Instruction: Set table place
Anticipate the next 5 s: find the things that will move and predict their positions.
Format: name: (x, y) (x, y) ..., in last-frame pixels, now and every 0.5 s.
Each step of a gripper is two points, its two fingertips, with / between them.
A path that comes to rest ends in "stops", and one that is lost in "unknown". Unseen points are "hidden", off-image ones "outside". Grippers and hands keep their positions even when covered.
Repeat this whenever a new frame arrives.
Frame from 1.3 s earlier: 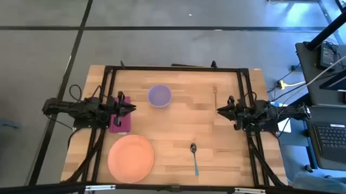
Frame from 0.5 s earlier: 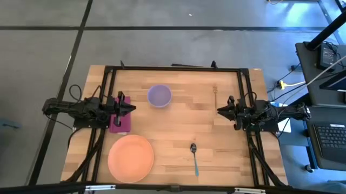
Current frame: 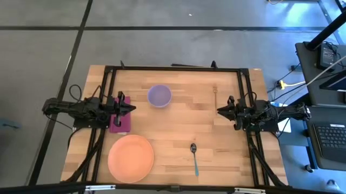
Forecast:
robot's left gripper: (136, 108)/(136, 108) (136, 107)/(136, 109) (136, 107)/(136, 109) (136, 107)/(136, 109) (136, 107)/(136, 109) (136, 108)/(136, 108) (134, 100)/(134, 100) (135, 100)/(134, 102) (134, 107)/(134, 110) stops
robot's right gripper: (218, 112)/(217, 110) (218, 112)/(217, 110) (218, 112)/(217, 110) (218, 112)/(217, 110) (218, 111)/(217, 109) (218, 111)/(218, 109) (221, 115)/(220, 113) (218, 116)/(217, 113) (214, 113)/(214, 112) (216, 100)/(217, 98) (217, 102)/(217, 100)

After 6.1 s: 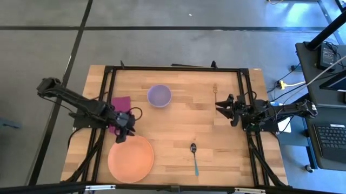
orange plate: (131, 158) (131, 158) (131, 158) (131, 158) (132, 158) (160, 144) (171, 133) (171, 130) (171, 128) (171, 127) (172, 130)
robot's left gripper: (135, 133)/(134, 136) (136, 132)/(135, 135) (136, 134)/(136, 138) (136, 133)/(135, 137) (140, 136)/(141, 138) (153, 127)/(153, 127) (160, 114)/(160, 114) (159, 114)/(159, 114) (158, 112)/(159, 112) (158, 114)/(159, 115) (161, 114)/(162, 116)

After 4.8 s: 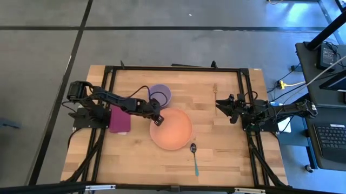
robot's left gripper: (159, 114)/(160, 115) (159, 110)/(161, 113) (165, 107)/(166, 109) (165, 105)/(165, 107) (165, 106)/(165, 107) (165, 105)/(165, 106) (165, 104)/(165, 104) (166, 104)/(166, 104) (169, 106)/(169, 106) (174, 104)/(174, 104) (173, 99)/(174, 101)

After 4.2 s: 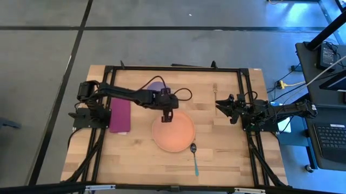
purple bowl: (158, 93) (158, 93) (158, 93) (158, 93) (159, 93) (160, 93) (167, 95) (173, 109) (171, 124) (173, 127) (174, 127)
robot's left gripper: (174, 106)/(174, 106) (175, 103)/(175, 103) (172, 96)/(173, 100) (165, 94)/(168, 97) (168, 95)/(171, 97) (169, 98)/(171, 100) (171, 99)/(171, 99) (178, 130)/(178, 130) (177, 137)/(177, 137) (179, 141)/(179, 141) (179, 137)/(180, 140)

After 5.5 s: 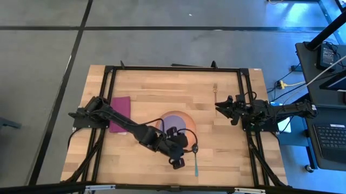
robot's left gripper: (186, 147)/(187, 150) (187, 146)/(188, 149) (188, 144)/(189, 146) (188, 144)/(189, 146) (190, 138)/(190, 140) (186, 142)/(187, 144) (186, 143)/(186, 145) (185, 145)/(186, 147) (185, 146)/(185, 148) (182, 150)/(183, 152) (182, 148)/(183, 150)
robot's right gripper: (216, 108)/(215, 104) (218, 110)/(216, 106) (217, 110)/(215, 106) (221, 97)/(223, 94) (218, 100)/(222, 97) (218, 98)/(224, 96) (214, 98)/(220, 96) (213, 98)/(218, 97) (212, 97)/(217, 97) (214, 98)/(215, 98) (209, 103)/(210, 102)

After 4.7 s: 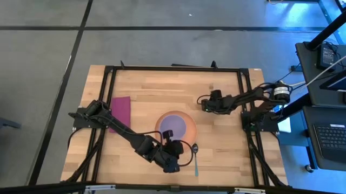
gold fork: (215, 99) (210, 107) (205, 114) (203, 121) (204, 126) stops
robot's left gripper: (182, 148)/(183, 150) (182, 148)/(182, 150) (181, 150)/(181, 152) (181, 150)/(182, 153) (182, 150)/(183, 152) (182, 151)/(183, 153) (182, 151)/(183, 153) (182, 151)/(182, 154) (182, 151)/(182, 154) (181, 153)/(181, 155) (181, 155)/(181, 157)
robot's right gripper: (213, 99)/(214, 99) (207, 105)/(207, 105) (204, 117)/(204, 117) (202, 117)/(203, 117) (204, 124)/(205, 123) (205, 122)/(205, 122) (204, 121)/(205, 121) (202, 120)/(205, 120) (204, 118)/(207, 118) (203, 120)/(207, 119) (211, 147)/(214, 144)

